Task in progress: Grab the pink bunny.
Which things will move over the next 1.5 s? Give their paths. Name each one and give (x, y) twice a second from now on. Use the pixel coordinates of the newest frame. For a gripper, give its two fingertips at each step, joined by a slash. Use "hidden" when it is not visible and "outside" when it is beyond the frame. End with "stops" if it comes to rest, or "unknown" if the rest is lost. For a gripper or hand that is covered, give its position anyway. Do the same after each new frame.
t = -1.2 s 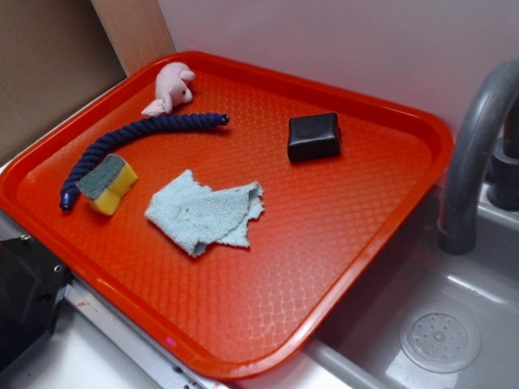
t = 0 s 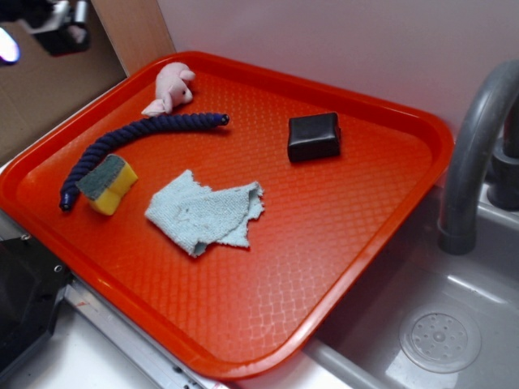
robot's right gripper: (16, 55)/(74, 44) (87, 57)/(138, 44) (136, 74)/(182, 63) (159, 95)/(205, 89)

